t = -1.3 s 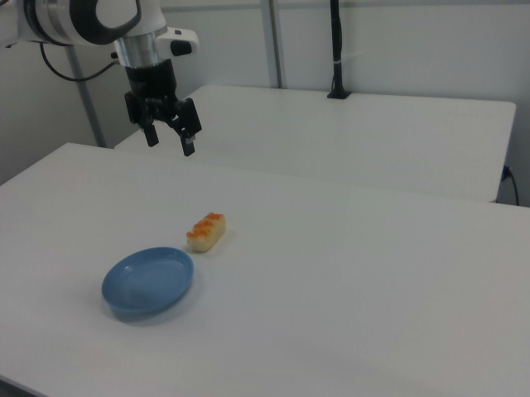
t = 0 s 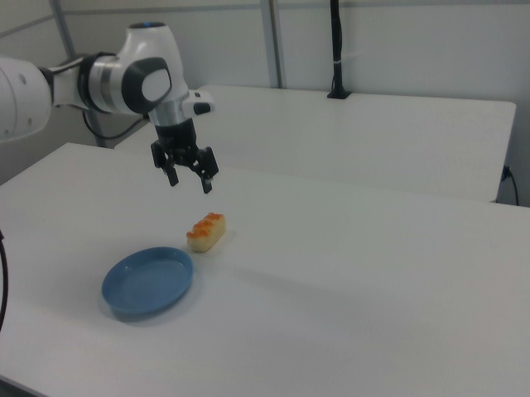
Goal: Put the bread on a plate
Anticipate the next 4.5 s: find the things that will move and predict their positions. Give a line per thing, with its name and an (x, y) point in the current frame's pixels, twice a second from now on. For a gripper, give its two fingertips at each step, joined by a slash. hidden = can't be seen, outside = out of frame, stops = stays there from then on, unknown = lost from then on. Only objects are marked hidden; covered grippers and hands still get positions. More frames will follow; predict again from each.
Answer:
bread with orange top: (206, 232) (206, 232) (206, 232) (197, 232) (185, 232) (172, 232) (154, 261) (149, 271) stops
gripper: (209, 193)/(179, 187) (217, 217)/(189, 210) (217, 227)/(190, 220) (221, 232)/(199, 227) (219, 221)/(204, 218) (191, 230)/(176, 226) (166, 266)/(150, 261) (168, 276)/(143, 268) (170, 239)/(140, 231) (162, 177)/(131, 170)

